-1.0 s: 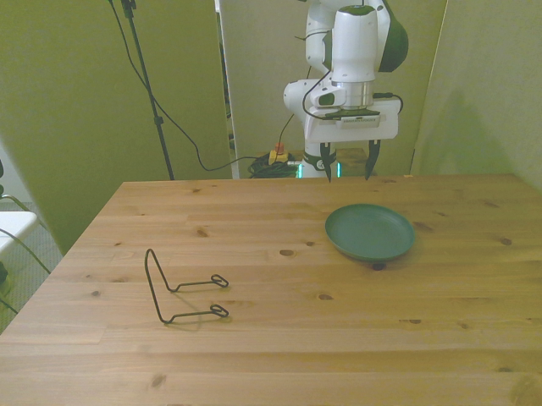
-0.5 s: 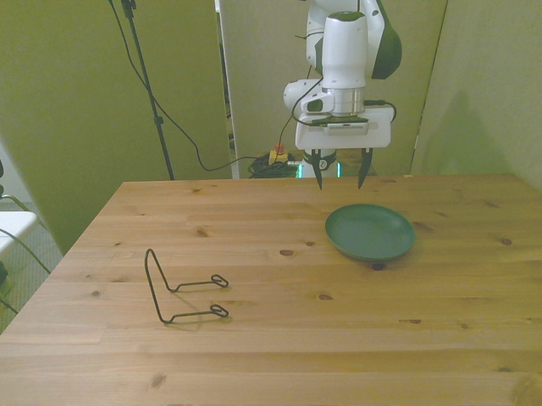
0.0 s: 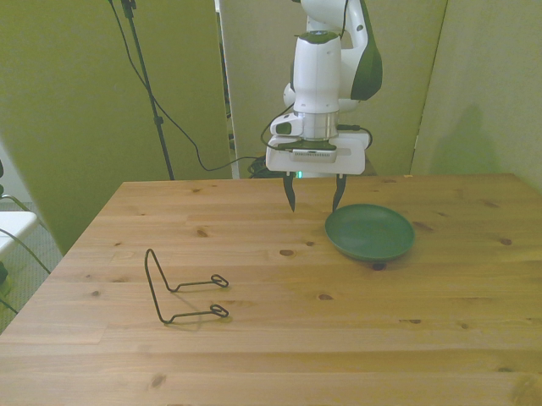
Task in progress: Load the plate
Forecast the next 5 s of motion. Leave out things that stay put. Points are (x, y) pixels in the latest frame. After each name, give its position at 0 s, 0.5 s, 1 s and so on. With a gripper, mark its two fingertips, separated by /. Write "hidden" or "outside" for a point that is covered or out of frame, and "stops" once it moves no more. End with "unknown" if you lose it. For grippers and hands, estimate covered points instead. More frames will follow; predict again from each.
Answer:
green plate: (370, 233) (370, 233) (370, 233) (370, 233) (371, 233) (373, 234) (362, 216) (337, 191) (291, 195) (229, 195) (179, 201)
robot gripper: (293, 211)/(333, 212) (304, 225)/(343, 222) (310, 232)/(348, 228) (317, 233)/(341, 230) (323, 234)/(334, 232) (327, 233)/(329, 233) (320, 206)/(323, 205) (297, 174)/(301, 173) (252, 169)/(255, 168) (189, 162)/(193, 160) (136, 165)/(141, 164)

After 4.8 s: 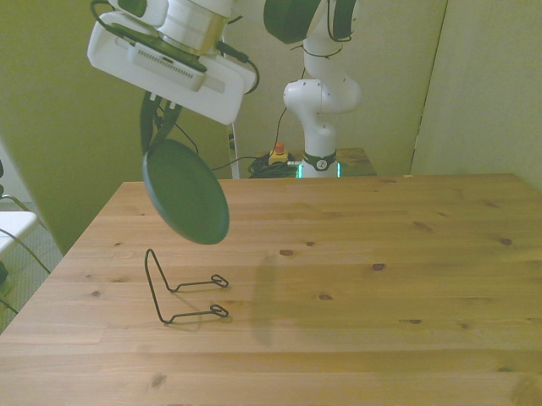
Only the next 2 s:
green plate: (185, 192) (169, 216) (167, 236) (171, 247) (169, 261)
robot gripper: (144, 156)/(148, 155) (125, 180)/(130, 178) (125, 202)/(130, 200) (132, 214)/(137, 213) (129, 214)/(141, 217)

